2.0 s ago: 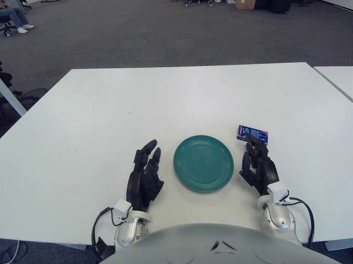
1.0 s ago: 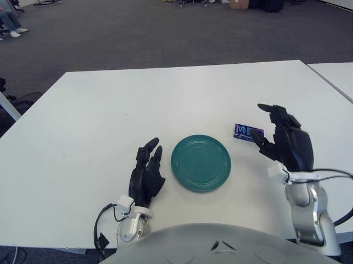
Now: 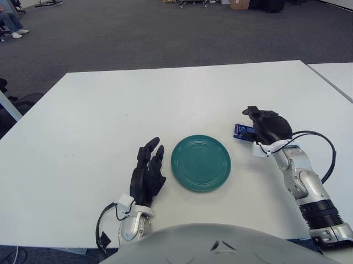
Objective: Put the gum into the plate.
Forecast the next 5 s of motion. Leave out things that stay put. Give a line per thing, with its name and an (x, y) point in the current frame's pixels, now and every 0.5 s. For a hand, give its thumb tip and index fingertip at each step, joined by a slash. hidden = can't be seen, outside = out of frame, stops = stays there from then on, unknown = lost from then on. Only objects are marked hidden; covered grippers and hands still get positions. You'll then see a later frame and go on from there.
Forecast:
blue gum pack: (249, 134) (249, 134) (249, 133) (253, 130) (259, 127) (265, 129) (269, 128) (260, 125) (242, 121) (226, 129) (208, 149)
hand on the left: (162, 145)/(158, 137) (165, 146)/(161, 137) (166, 145)/(162, 136) (169, 144)/(165, 136) (172, 144)/(168, 135) (171, 143)/(167, 135) (170, 143)/(165, 135) stops
hand on the right: (242, 133)/(243, 113) (239, 141)/(239, 122) (238, 138)/(239, 121) (243, 134)/(245, 118) (250, 133)/(252, 116) (255, 134)/(259, 117) (258, 132)/(263, 116) (249, 130)/(253, 113) (232, 131)/(231, 110) (218, 142)/(212, 118) (205, 165)/(193, 138)

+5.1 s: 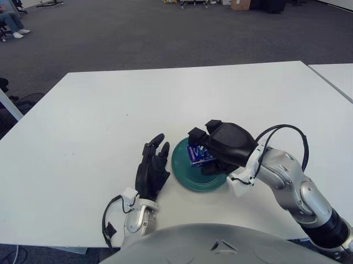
blue gum pack: (205, 154) (199, 165) (199, 167) (199, 166) stops
hand on the left: (168, 142)/(163, 134) (165, 142)/(162, 134) (163, 142)/(161, 134) (164, 142)/(161, 134) (165, 142)/(161, 134) (165, 142)/(161, 134) (164, 142)/(161, 134) (163, 142)/(161, 135) (161, 143)/(161, 136) (160, 144)/(160, 136) (158, 144)/(158, 136)
hand on the right: (202, 170)/(190, 143) (203, 181)/(185, 155) (204, 182)/(185, 157) (203, 179)/(184, 151) (202, 174)/(183, 144) (200, 169)/(182, 136) (204, 159)/(191, 127) (210, 147)/(203, 119) (223, 134)/(222, 116) (235, 130)/(236, 119) (241, 134)/(243, 123)

